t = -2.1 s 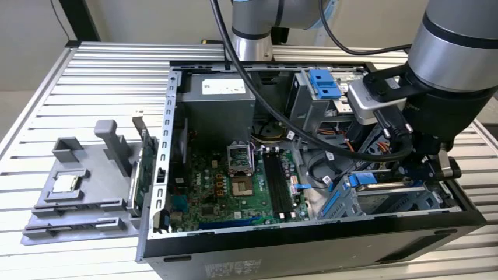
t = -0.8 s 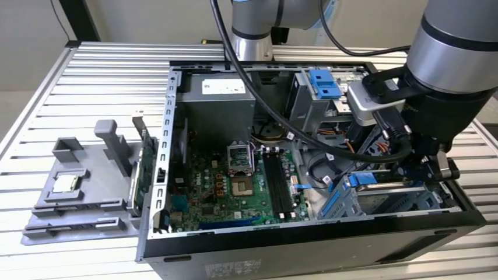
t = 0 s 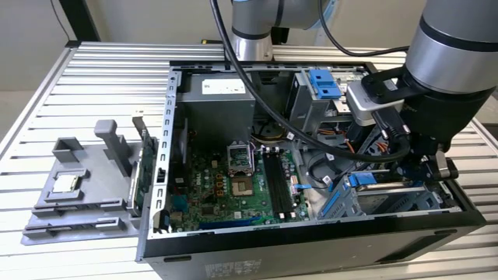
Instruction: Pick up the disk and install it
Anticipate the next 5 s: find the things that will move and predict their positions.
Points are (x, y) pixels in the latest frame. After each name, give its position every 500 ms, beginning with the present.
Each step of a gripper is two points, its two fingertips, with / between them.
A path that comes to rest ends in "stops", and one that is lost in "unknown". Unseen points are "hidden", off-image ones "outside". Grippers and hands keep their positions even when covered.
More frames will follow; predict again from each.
gripper: (395, 171)/(395, 171) (395, 171)/(395, 171) (394, 170)/(394, 170) (396, 170)/(396, 170) (398, 171)/(398, 171) (397, 171)/(397, 171) (396, 172)/(396, 172) (396, 172)/(396, 172) (390, 156)/(407, 185) (385, 145)/(414, 194) (388, 140)/(419, 190)

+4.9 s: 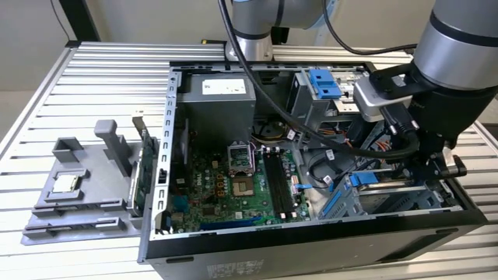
gripper: (387, 142)/(417, 192) (393, 134)/(425, 184) (394, 133)/(426, 183) (406, 161)/(406, 161) (406, 161)/(406, 161) (406, 161)/(406, 161) (407, 162)/(407, 162) (406, 164)/(406, 164) (409, 165)/(409, 165) stops

